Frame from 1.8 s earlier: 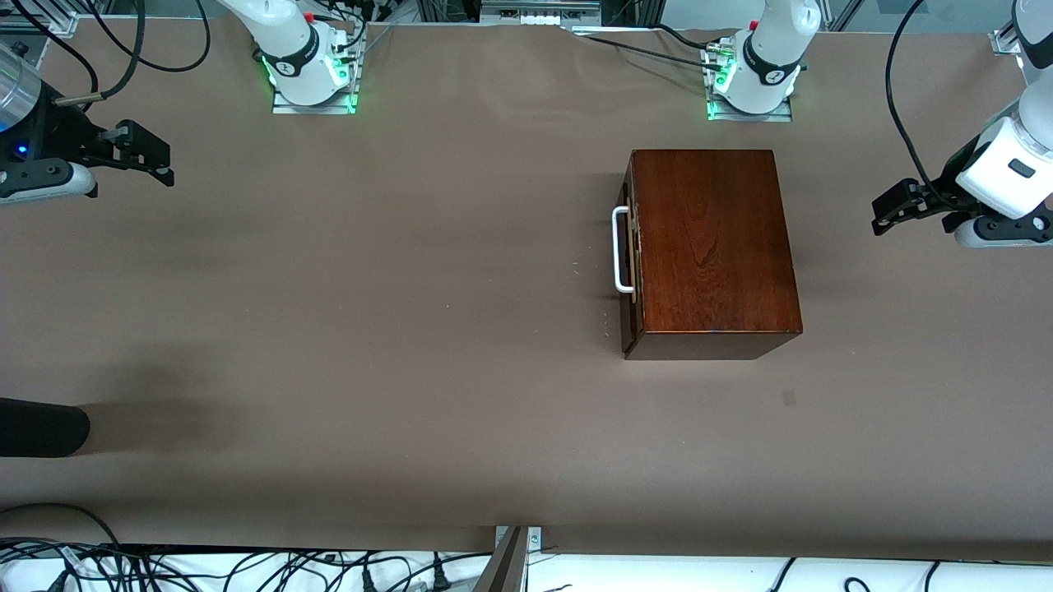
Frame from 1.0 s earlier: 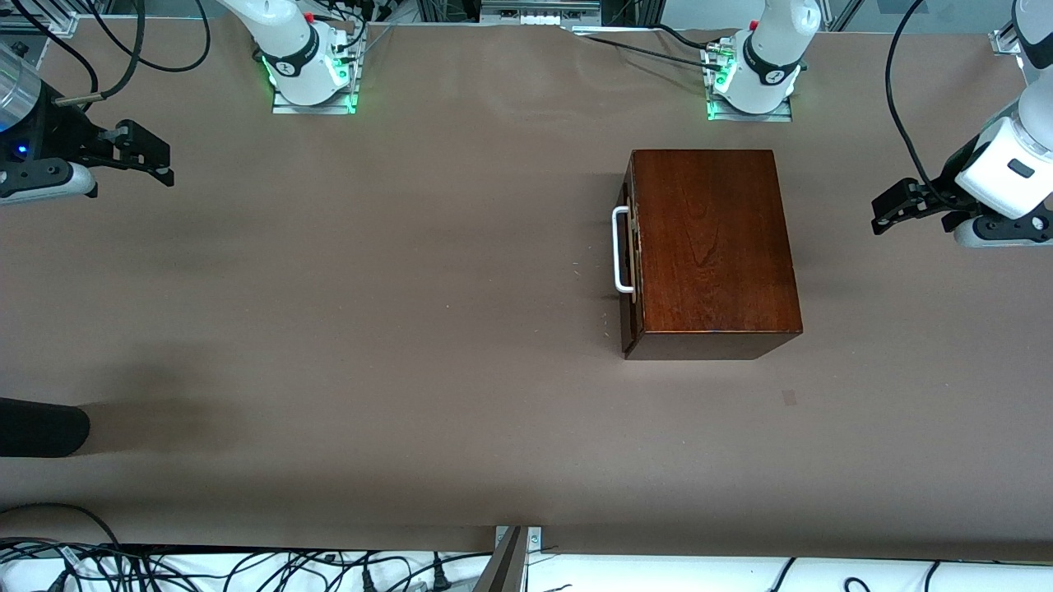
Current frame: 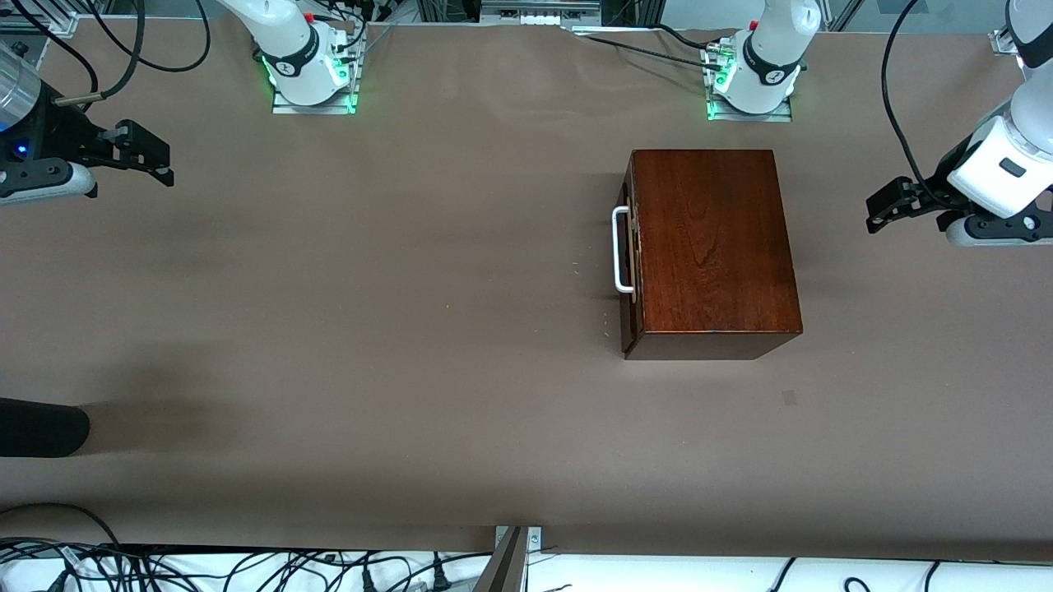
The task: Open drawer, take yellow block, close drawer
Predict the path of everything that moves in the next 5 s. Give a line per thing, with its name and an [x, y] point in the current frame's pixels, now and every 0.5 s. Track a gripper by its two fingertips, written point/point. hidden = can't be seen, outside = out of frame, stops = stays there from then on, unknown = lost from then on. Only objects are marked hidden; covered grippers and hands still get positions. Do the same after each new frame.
robot's left gripper: [872, 224]/[938, 223] [870, 221]/[937, 220] [855, 218]/[922, 219] [853, 218]/[921, 219] [802, 210]/[869, 218] [682, 218]/[742, 226] [588, 216]/[642, 219] [566, 232]/[615, 230] [573, 242]/[621, 239] stops

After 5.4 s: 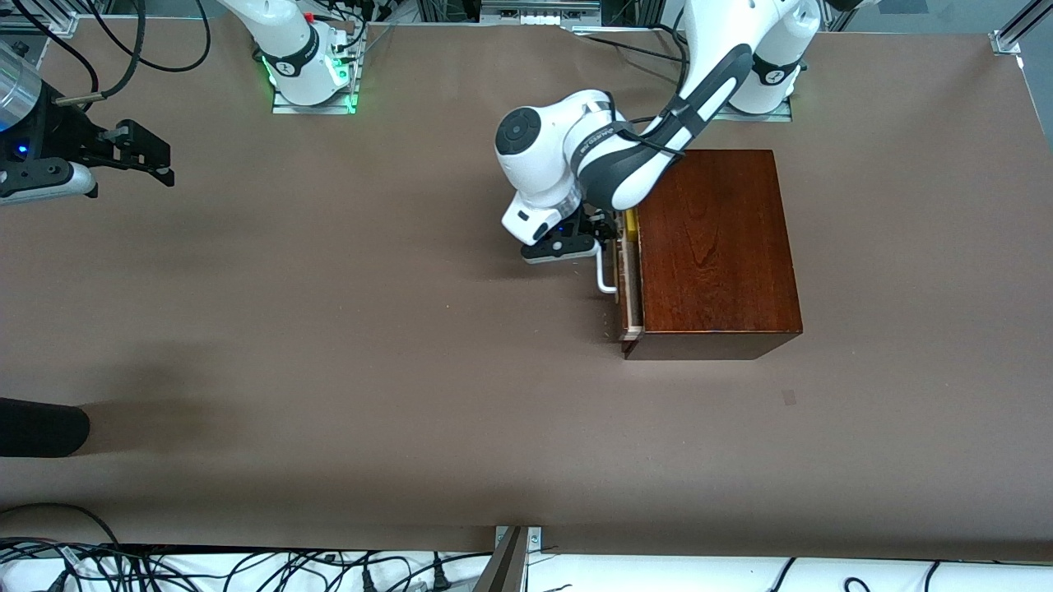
wooden drawer with white handle: [678, 250] [657, 250] [636, 250] [627, 250] stops
yellow block: [638, 222] [618, 222] [598, 222] [589, 222] stops
robot's left gripper: [557, 249]/[601, 243] [528, 250]/[573, 244] [503, 244]/[548, 238] [544, 230]/[596, 222] [709, 234]/[774, 231] [852, 247]/[918, 254] [890, 218]/[961, 223] [886, 209]/[955, 213] stops
robot's right gripper: [99, 191]/[169, 181] [99, 191]/[169, 181] [99, 191]/[169, 181] [99, 192]/[169, 182] [100, 191]/[170, 180] [221, 174]/[280, 141] [425, 157]/[457, 109] [558, 193]/[569, 146] [588, 210]/[590, 166] [591, 225]/[585, 185] [595, 236]/[588, 197]

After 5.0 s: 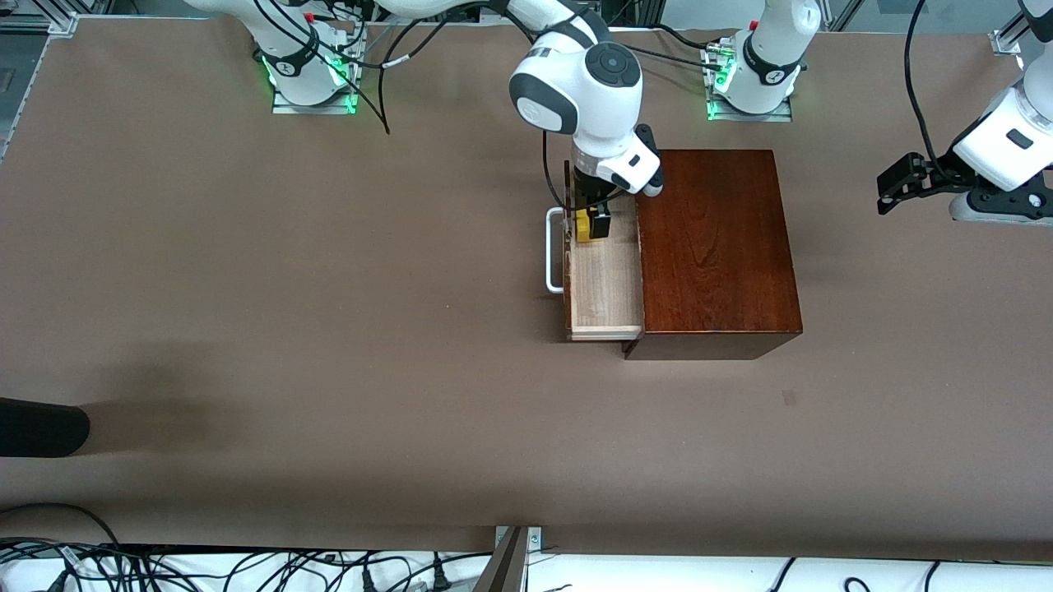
yellow block: [589, 222] [589, 225] [587, 213] [527, 214] [396, 253] [272, 278] [220, 276] [248, 279] [279, 282] [294, 280] [298, 280]
robot's left gripper: [884, 207]/[953, 212] [883, 205]/[952, 210] [883, 205]/[952, 210] [882, 204]/[951, 209] [848, 186]/[915, 196] [709, 150]/[764, 177] [577, 146]/[619, 185] [520, 185]/[553, 228] [519, 227]/[528, 271] [527, 231]/[523, 275] [550, 234]/[547, 279]
robot's right gripper: [595, 236]/[588, 196] [596, 241]/[589, 206] [596, 230]/[593, 206] [561, 211]/[563, 184] [417, 275]/[436, 243] [242, 295]/[274, 266] [191, 280]/[224, 266] [233, 287]/[263, 281] [268, 286]/[294, 285] [281, 281]/[305, 281] [283, 283]/[309, 282]

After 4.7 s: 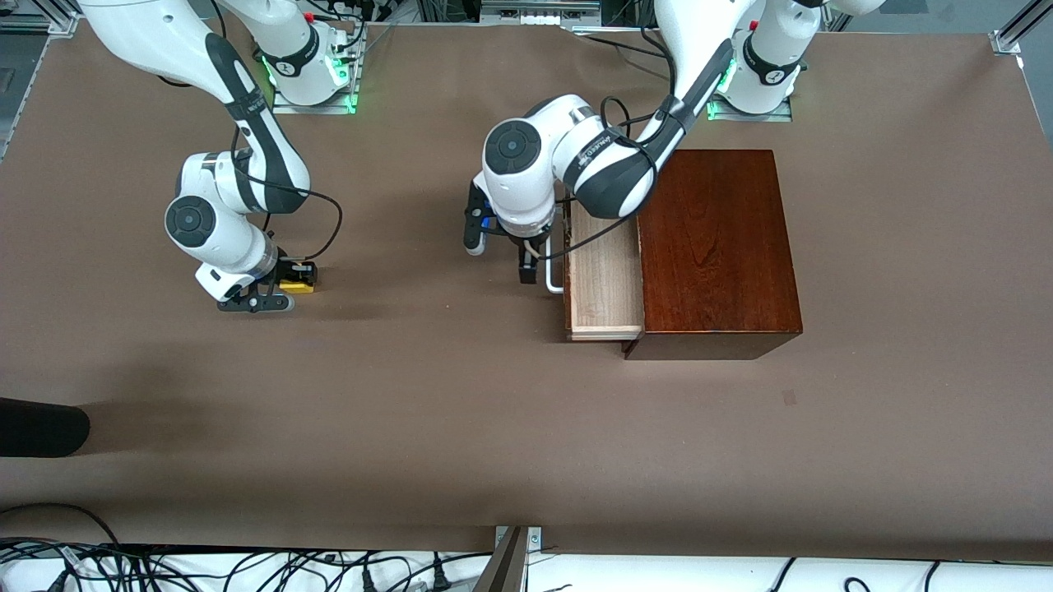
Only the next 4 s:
wooden drawer with white handle: [627, 250] [632, 252] [668, 251] [691, 250] stops
robot's left gripper: [535, 231]/[531, 275] [553, 235]/[548, 278] [589, 231]/[585, 276] [615, 231]/[615, 277] [619, 233]/[621, 281] [714, 221]/[739, 277] [868, 228]/[928, 274] [898, 219]/[969, 221] [888, 208]/[953, 203]
robot's right gripper: [283, 283]/[308, 282] [277, 287]/[308, 286] [219, 262]/[274, 256] [154, 189]/[221, 175] [149, 184]/[217, 168] [152, 192]/[218, 177] [147, 189]/[214, 174] [143, 200]/[209, 186] [141, 201]/[207, 188]

